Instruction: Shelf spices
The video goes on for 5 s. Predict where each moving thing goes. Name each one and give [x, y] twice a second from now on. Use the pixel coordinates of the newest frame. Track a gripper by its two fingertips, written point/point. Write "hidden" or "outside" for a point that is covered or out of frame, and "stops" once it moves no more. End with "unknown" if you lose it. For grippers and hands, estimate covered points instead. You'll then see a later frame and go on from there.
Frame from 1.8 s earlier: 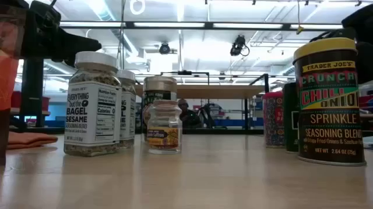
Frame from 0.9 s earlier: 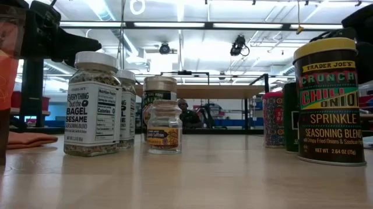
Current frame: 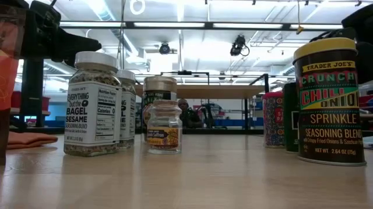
robot's right gripper: [297, 89]/[284, 97] [296, 89]/[284, 97] [296, 89]/[284, 97] [296, 89]/[284, 97] [296, 89]/[284, 97] [296, 89]/[284, 97] [296, 89]/[284, 97] [296, 89]/[284, 97] [295, 87]/[285, 99] [294, 85]/[286, 101] [293, 80]/[284, 97]

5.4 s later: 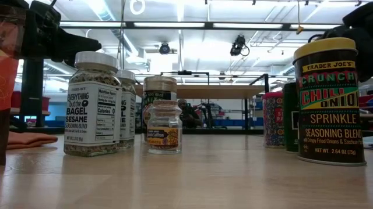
red patterned smoked paprika tin: [283, 120] [283, 120] [283, 120] [283, 120] [283, 120] [283, 120] [277, 120] [275, 120] [274, 118] [273, 109] [268, 75]
robot's right gripper: [295, 78]/[284, 95] [300, 77]/[288, 91] [301, 87]/[286, 93] [297, 114]/[295, 116] [308, 125]/[299, 126] [329, 119]/[306, 125] [304, 107]/[285, 107] [279, 97]/[271, 104] [270, 106]/[269, 109] [269, 100]/[265, 103] [264, 61]/[259, 67]

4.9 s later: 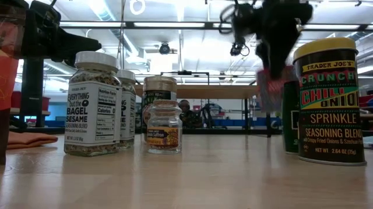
red patterned smoked paprika tin: [276, 89] [245, 46] [237, 52] [237, 73] [236, 79] stops
robot's right gripper: [271, 75]/[266, 80] [233, 23]/[231, 29] [234, 43]/[233, 47] [233, 74]/[232, 75] [232, 74]/[231, 75] [233, 75]/[232, 75] [232, 74]/[231, 75] [235, 76]/[234, 75] [235, 55]/[234, 56] [235, 28]/[236, 39] [233, 44]/[232, 58]

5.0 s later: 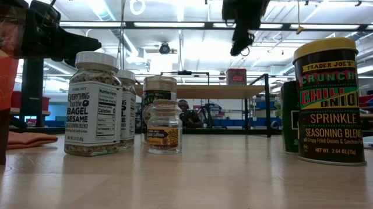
green black pepper tin: [308, 118] [308, 118] [308, 118] [308, 118] [308, 118] [283, 118] [272, 118] [266, 118] [262, 118] stops
robot's right gripper: [233, 44]/[232, 58] [258, 68]/[258, 77] [312, 62]/[302, 77] [328, 90]/[312, 105] [342, 118]/[315, 126] [314, 123]/[294, 127] [282, 121]/[272, 122] [256, 46]/[248, 62] [259, 79]/[246, 86] [262, 88]/[250, 96] [258, 88]/[250, 95]

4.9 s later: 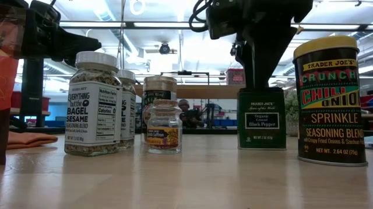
green black pepper tin: [262, 118] [261, 119] [257, 108] [249, 80] [243, 63] [240, 69] [241, 72] stops
robot's right gripper: [259, 88]/[251, 95] [260, 101]/[252, 105] [256, 102]/[252, 104] [262, 78]/[256, 82] [236, 44]/[233, 47] [235, 60]/[234, 61] [237, 67]/[237, 69] [239, 65]/[238, 68] stops

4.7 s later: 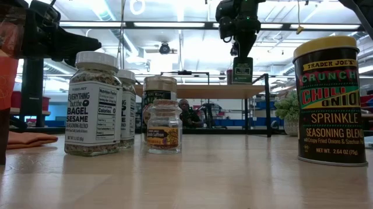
robot's left gripper: [101, 46]/[98, 43] [101, 46]/[98, 43] [101, 46]/[98, 43] [101, 46]/[98, 43] [101, 46]/[98, 43] [101, 46]/[98, 43] [101, 46]/[98, 43] [101, 45]/[98, 43] [100, 39]/[97, 36] [97, 23]/[93, 17] [121, 15]/[118, 9]
robot's right gripper: [240, 64]/[239, 66] [240, 63]/[239, 67] [241, 63]/[239, 67] [247, 44]/[246, 50] [245, 19]/[244, 34] [248, 65]/[246, 73] [207, 25]/[208, 35] [201, 68]/[202, 71] [200, 72]/[203, 75] [211, 84]/[216, 87] [268, 104]/[272, 101]

